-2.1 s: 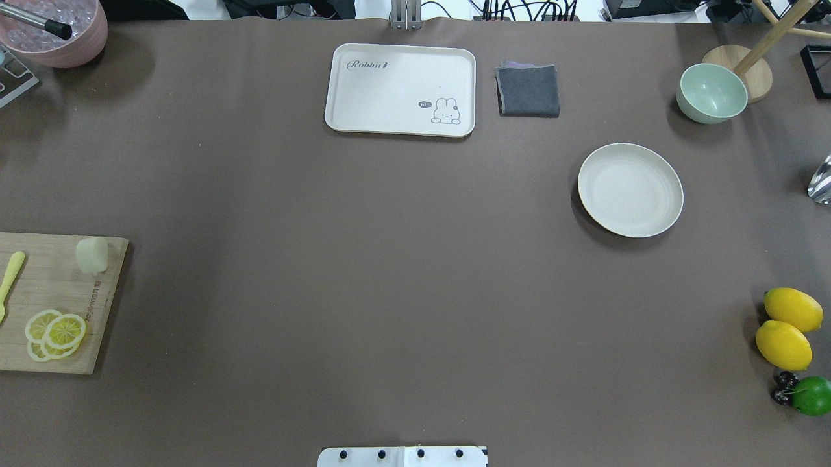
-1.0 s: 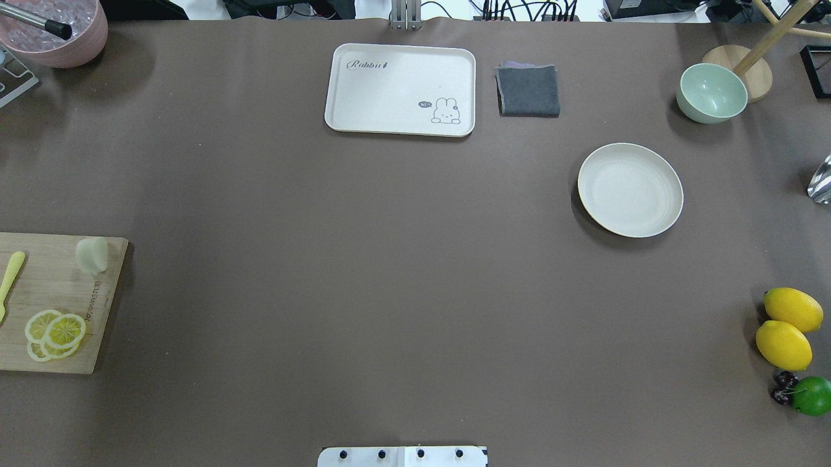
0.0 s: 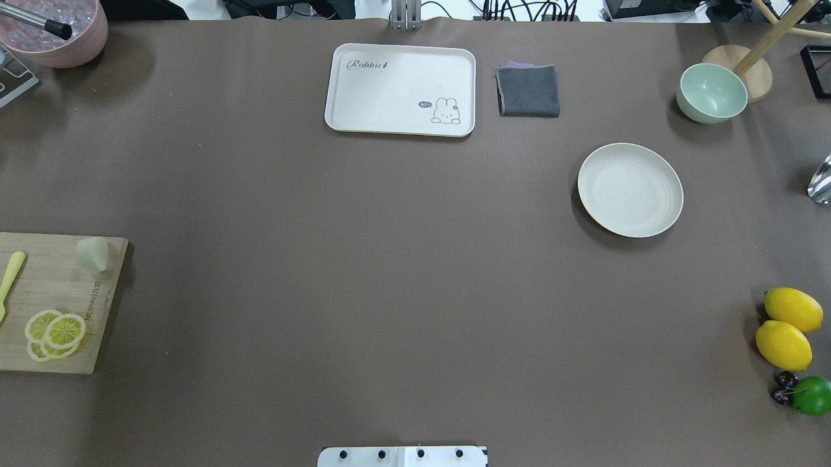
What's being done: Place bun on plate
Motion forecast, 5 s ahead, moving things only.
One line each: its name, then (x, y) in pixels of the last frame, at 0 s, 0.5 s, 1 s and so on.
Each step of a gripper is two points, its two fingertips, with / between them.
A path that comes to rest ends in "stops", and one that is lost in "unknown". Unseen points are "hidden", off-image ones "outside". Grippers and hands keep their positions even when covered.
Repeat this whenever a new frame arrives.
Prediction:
round white plate: (630, 189) (630, 189) (630, 189) (630, 189) (630, 189) (630, 189) (628, 190) (614, 193) (540, 213) (465, 232) (409, 250)
robot's left gripper: outside outside outside outside outside outside outside outside outside (4, 209)/(53, 209) (57, 232)/(104, 225)
robot's right gripper: outside outside outside (794, 195)/outside (685, 186)/(727, 181) (666, 191)/(700, 189) (666, 195)/(684, 195) (660, 189)/(663, 189) (583, 188)/(585, 189) (488, 237)/(490, 238) (460, 264)/(462, 265)

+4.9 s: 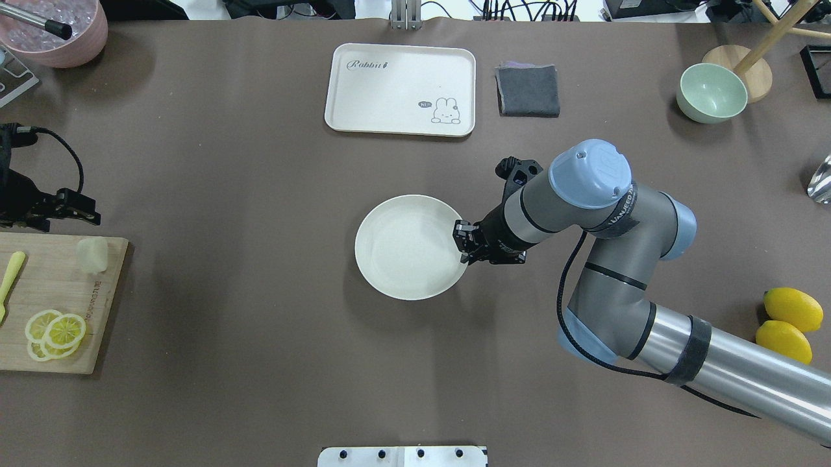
round white plate: (412, 246) (405, 259) (405, 262) stops
small white bun: (92, 254) (93, 254) (95, 255) (103, 252) (186, 245) (289, 248) (376, 260) (412, 270) stops
robot's left gripper: (47, 225)/(95, 220) (72, 247)/(119, 241) (84, 254)/(120, 249) (102, 251)/(111, 250) (174, 234)/(185, 231) (313, 242)/(323, 238) (389, 257)/(404, 251) (404, 268)/(419, 262) (366, 262)/(414, 254) (280, 201)/(333, 195) (100, 134)/(157, 145)
robot's right gripper: (464, 259)/(466, 260) (457, 271)/(460, 272) (456, 272)/(459, 273) (433, 266)/(466, 281) (446, 230)/(490, 251) (539, 173)/(585, 189) (650, 165)/(695, 173) (676, 169)/(720, 176) (676, 168)/(721, 175) (678, 166)/(723, 173) (710, 147)/(756, 152)

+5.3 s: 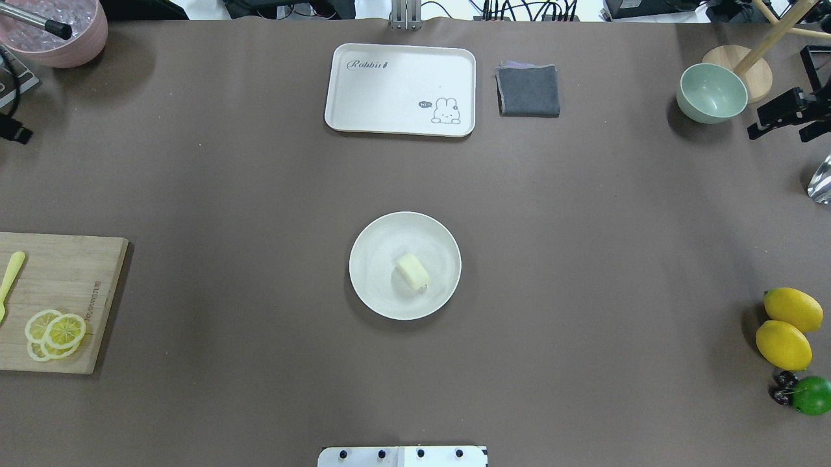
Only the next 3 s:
robot's left gripper: outside/(25, 137) outside outside outside stops
robot's right gripper: (752, 136)/(800, 137) outside outside outside outside outside outside

